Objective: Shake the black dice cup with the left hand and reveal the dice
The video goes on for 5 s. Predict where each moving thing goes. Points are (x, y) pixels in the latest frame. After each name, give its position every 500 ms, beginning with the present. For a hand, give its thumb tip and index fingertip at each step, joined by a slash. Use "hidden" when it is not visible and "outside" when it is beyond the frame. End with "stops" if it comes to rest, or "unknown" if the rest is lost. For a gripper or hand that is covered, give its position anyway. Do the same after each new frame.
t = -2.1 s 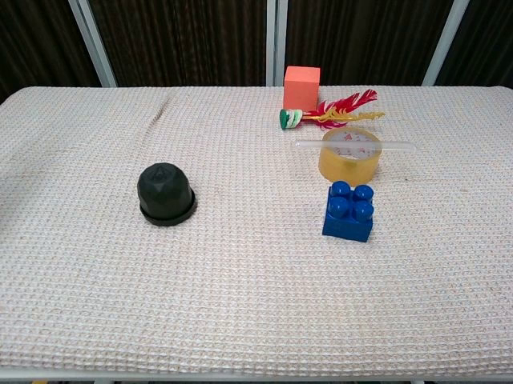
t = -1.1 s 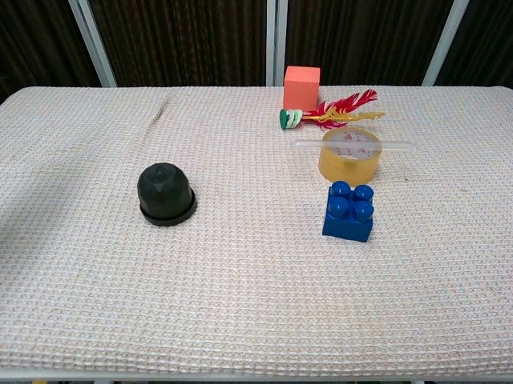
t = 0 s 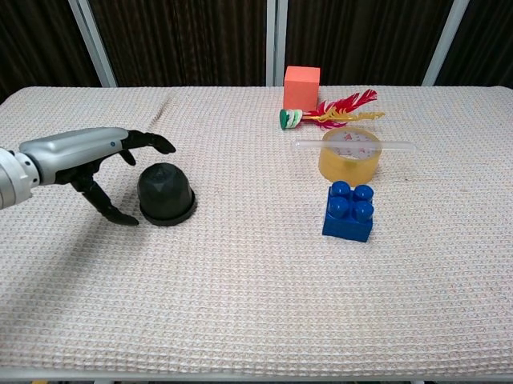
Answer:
black dice cup cover: (164, 190) (164, 190) (164, 190) (164, 190) (164, 190) (166, 191) (166, 186) (161, 172) (158, 88) (146, 44) (139, 100)
black dice cup base: (168, 205) (168, 205) (168, 205) (168, 205) (168, 205) (169, 205) (169, 201) (165, 187) (162, 104) (152, 63) (143, 118)
left robot hand: (137, 222)/(174, 150) (154, 226)/(190, 158) (159, 228)/(196, 162) (160, 227)/(196, 162) (160, 228)/(196, 166) (164, 228)/(195, 175) (167, 222)/(193, 177) (162, 209)/(188, 165) (158, 129)/(187, 80) (147, 87)/(176, 38) (139, 140)/(166, 94)

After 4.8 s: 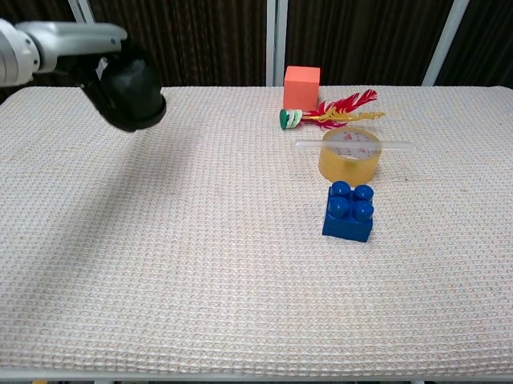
black dice cup cover: (132, 89) (147, 112) (226, 130) (165, 82) (223, 105) (229, 121) (175, 80) (227, 113) (159, 76) (176, 133) (173, 157)
black dice cup base: (137, 108) (151, 131) (228, 149) (168, 100) (226, 123) (231, 140) (178, 98) (230, 133) (161, 95) (179, 149) (176, 172)
left robot hand: (133, 129)/(159, 84) (145, 152)/(173, 106) (221, 171)/(251, 122) (165, 121)/(192, 76) (219, 146)/(251, 96) (223, 163)/(258, 116) (176, 119)/(203, 76) (221, 160)/(259, 109) (160, 117)/(188, 73) (175, 172)/(201, 129) (168, 184)/(203, 130)

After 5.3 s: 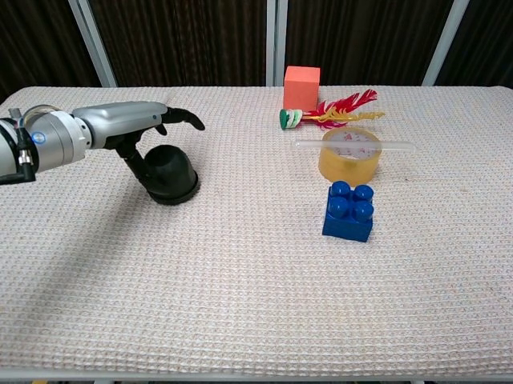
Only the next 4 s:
black dice cup cover: (170, 171) (170, 171) (170, 171) (169, 170) (166, 157) (157, 151) stops
left robot hand: (163, 190)/(203, 128) (163, 190)/(202, 122) (163, 185)/(198, 137) (167, 182)/(188, 150) (161, 163)/(184, 134) (132, 147)/(159, 99) (98, 119)/(125, 50) (75, 88)/(98, 10) outside

